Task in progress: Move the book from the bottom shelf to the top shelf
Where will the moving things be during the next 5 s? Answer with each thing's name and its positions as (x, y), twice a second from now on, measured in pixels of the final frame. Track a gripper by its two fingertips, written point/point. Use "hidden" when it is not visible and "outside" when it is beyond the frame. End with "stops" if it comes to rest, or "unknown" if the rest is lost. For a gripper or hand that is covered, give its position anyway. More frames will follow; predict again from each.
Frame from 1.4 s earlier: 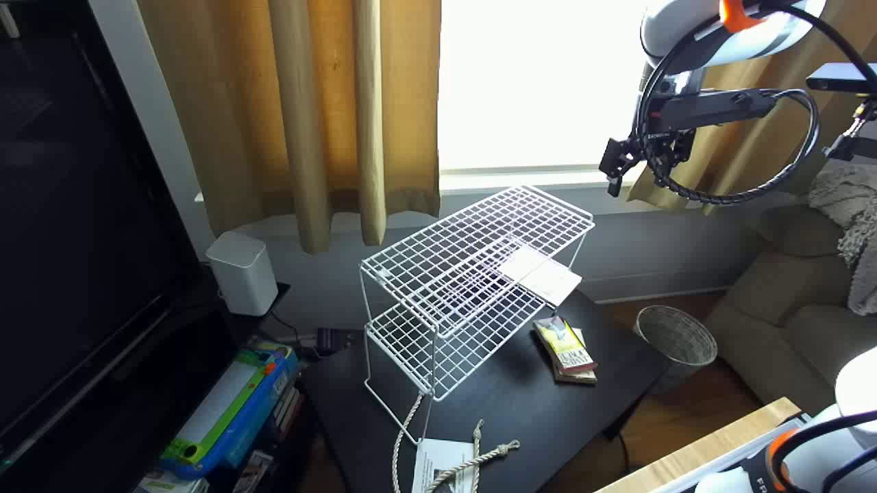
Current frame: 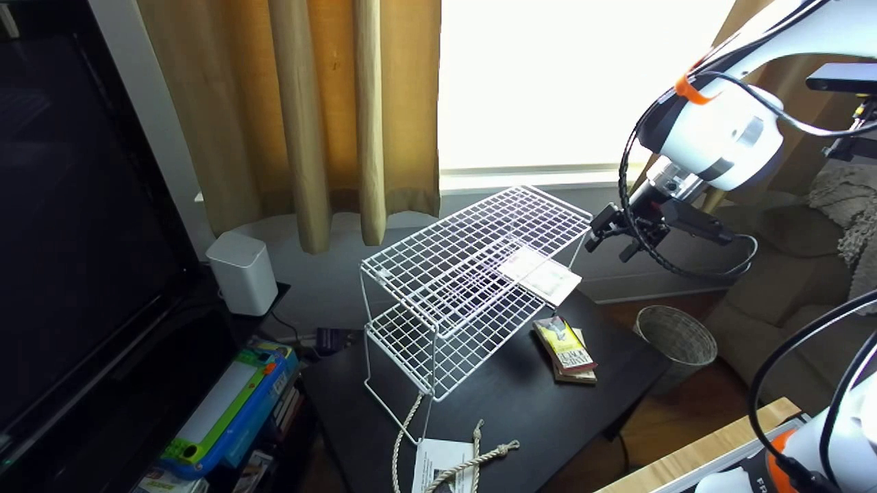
gripper: (621, 260)/(589, 251) (602, 275)/(578, 262) (601, 271)/(577, 258) (603, 275)/(579, 260) (616, 297)/(594, 277) (604, 303)/(587, 278) (595, 314)/(580, 288) (594, 314)/(579, 288) (581, 317)/(567, 291) (569, 315)/(557, 290) (564, 309)/(553, 284)

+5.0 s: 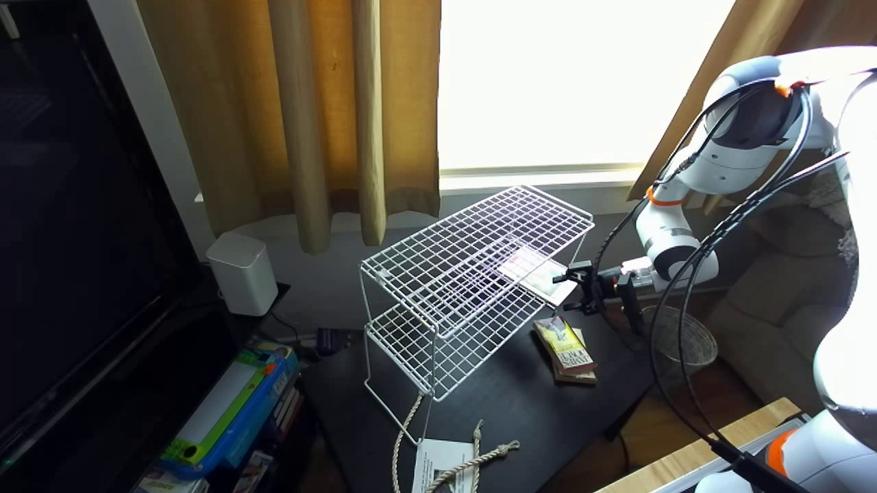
white illustrated book: (539, 275) (540, 275) (542, 275) (545, 276) (559, 277) (572, 279) (583, 284) (591, 293) (601, 302) (617, 308) (631, 291)
gripper: (564, 309)/(553, 284) (557, 301)/(552, 290) (559, 298)/(557, 294) (566, 300)/(565, 297) (589, 307)/(588, 303) (603, 304)/(602, 301) (607, 295)/(606, 293) (623, 311)/(621, 308) (633, 324)/(632, 321) (656, 329)/(656, 326) (674, 317)/(674, 314)

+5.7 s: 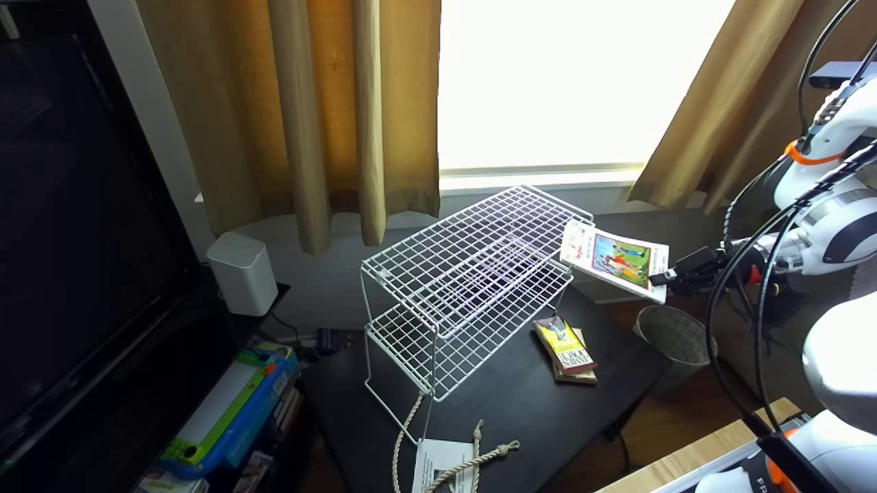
white illustrated book: (614, 260) (580, 238) (545, 215) (527, 219) (517, 220) (521, 219) (524, 220) (515, 216) stops
gripper: (651, 287)/(653, 284) (608, 256)/(609, 252) (570, 241)/(571, 236) (547, 244)/(547, 240) (538, 242)/(535, 228) (544, 243)/(532, 210) (551, 245)/(534, 212) (563, 250)/(542, 218) (570, 248)/(549, 216) (596, 244)/(566, 218) (612, 229)/(575, 213)

